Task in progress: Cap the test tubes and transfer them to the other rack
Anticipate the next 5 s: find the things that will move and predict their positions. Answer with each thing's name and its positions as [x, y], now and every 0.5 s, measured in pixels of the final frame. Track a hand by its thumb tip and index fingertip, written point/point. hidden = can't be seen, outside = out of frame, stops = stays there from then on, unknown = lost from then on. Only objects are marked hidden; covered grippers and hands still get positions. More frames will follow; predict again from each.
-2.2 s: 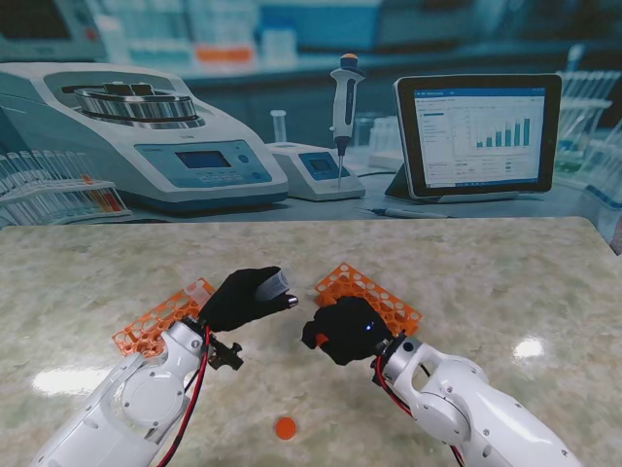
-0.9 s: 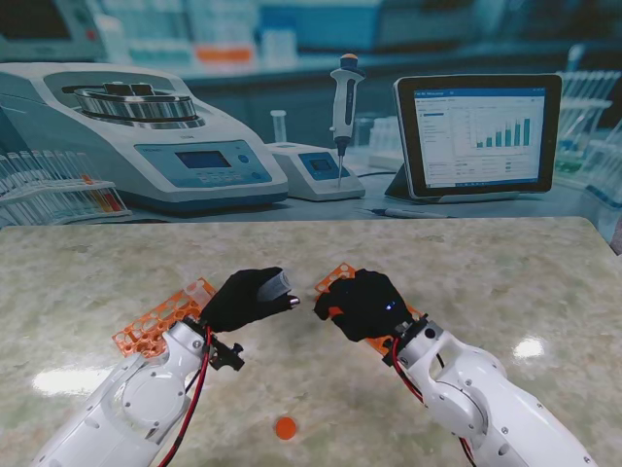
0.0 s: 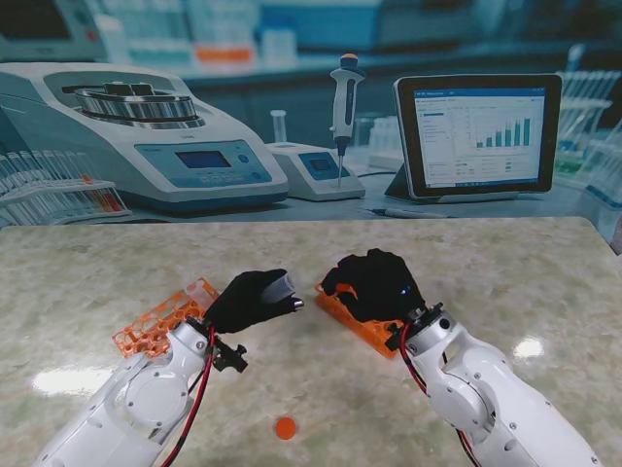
orange screw cap: [342, 289] [341, 276] [337, 263] [329, 257] [321, 259] [320, 261] [317, 270] [312, 279] [310, 284] [309, 286] [307, 288]
right black-gloved robot hand: [342, 296]/[328, 290] [340, 284]/[327, 277] [335, 271]/[324, 264] [327, 266]/[318, 260] [319, 270]/[311, 262] [318, 271]/[310, 264] [315, 279]/[306, 272] [311, 287]/[301, 281] [307, 293]/[298, 287] [306, 296]/[297, 289] [306, 298]/[295, 291]

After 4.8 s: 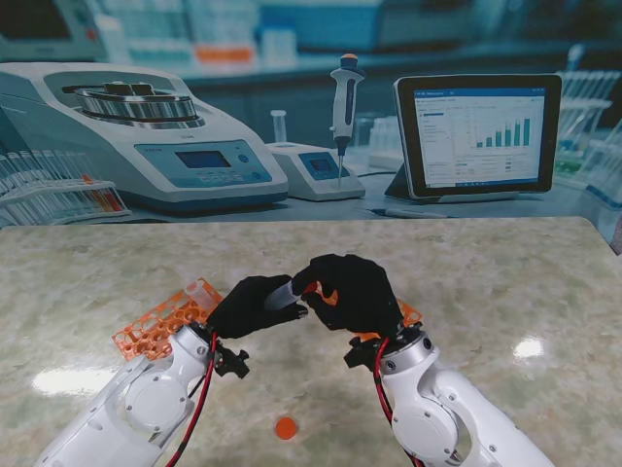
right black-gloved robot hand: [305, 297]/[296, 290] [306, 300]/[294, 294] [303, 303]/[293, 297] [303, 302]/[293, 295] [305, 298]/[294, 294] [305, 296]/[294, 294] [307, 297]/[295, 296] [306, 300]/[294, 298] [306, 303]/[295, 299] [309, 305]/[297, 299] [312, 307]/[299, 300]

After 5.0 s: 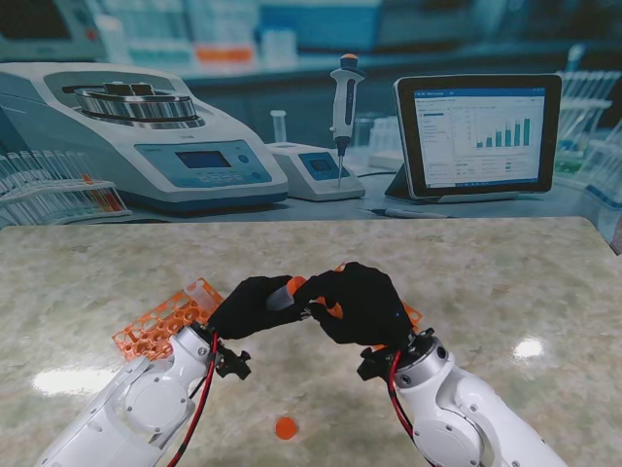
right black-gloved robot hand: [312, 307]/[299, 300] [316, 310]/[306, 288] [319, 313]/[312, 276] [315, 312]/[309, 271] [310, 313]/[303, 270] stops

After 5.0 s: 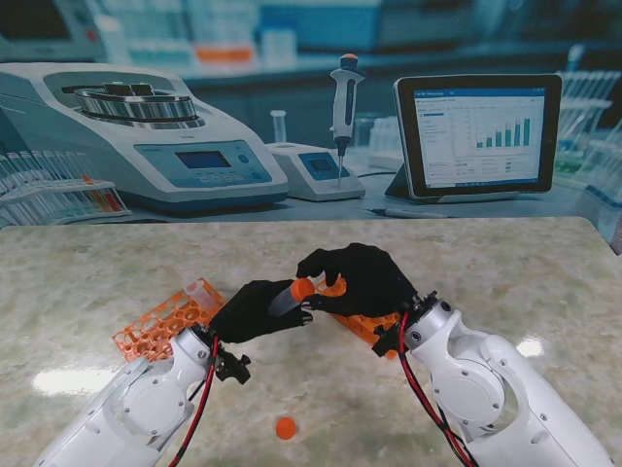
right black-gloved robot hand: [305, 303]/[300, 273] [304, 301]/[301, 272] [305, 303]/[301, 274] [305, 305]/[302, 276] [303, 305]/[302, 277] [300, 303]/[301, 277] [295, 299]/[305, 280] [292, 291]/[308, 280] [296, 277]/[306, 272] [304, 302]/[308, 272] [299, 320]/[297, 279]

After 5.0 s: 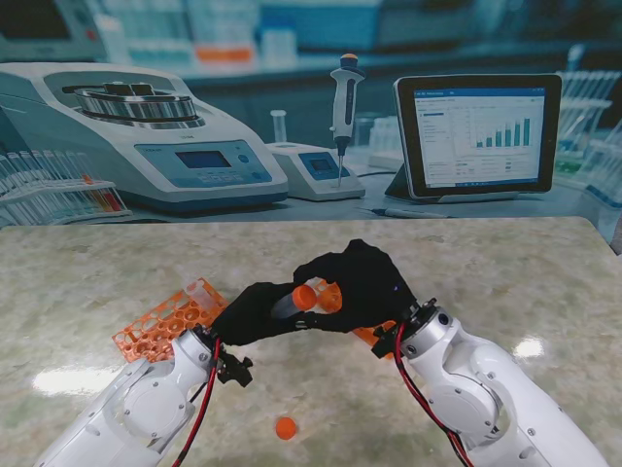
right black-gloved robot hand: [299, 320]/[297, 279] [299, 316]/[297, 281] [297, 312]/[300, 279] [291, 307]/[302, 279] [287, 292]/[309, 278] [292, 279]/[310, 271] [300, 302]/[306, 277] [297, 313]/[302, 279] [293, 311]/[303, 280] [286, 307]/[305, 281] [285, 293]/[311, 279]

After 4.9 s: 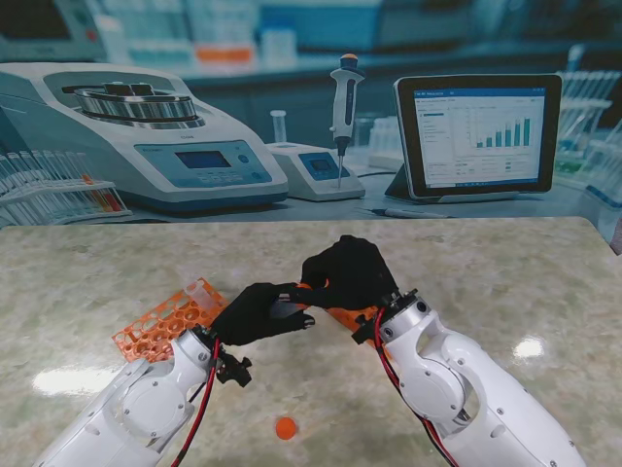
clear test tube: [284, 306] [285, 306] [286, 306] [285, 306] [284, 306] [284, 306] [285, 307] [286, 307] [287, 309] [285, 314] [284, 320]
orange screw cap: [302, 296] [303, 297] [303, 298] [303, 298] [302, 296] [301, 296] [303, 297] [304, 299] [305, 302] [304, 307] [302, 312]
left black-gloved robot hand: [311, 322]/[294, 286] [312, 322]/[295, 286] [312, 322]/[296, 286] [312, 322]/[296, 286] [312, 322]/[296, 286] [311, 322]/[294, 286] [313, 323]/[297, 286] [314, 324]/[298, 287] [313, 326]/[297, 289] [310, 330]/[293, 293] [304, 336]/[288, 299]
right black-gloved robot hand: [283, 295]/[310, 281] [297, 282]/[313, 271] [299, 311]/[308, 281] [294, 314]/[304, 282] [288, 310]/[307, 282] [283, 306]/[310, 282] [288, 300]/[307, 279] [297, 301]/[302, 277] [290, 327]/[288, 286] [292, 328]/[285, 295] [289, 331]/[279, 305]

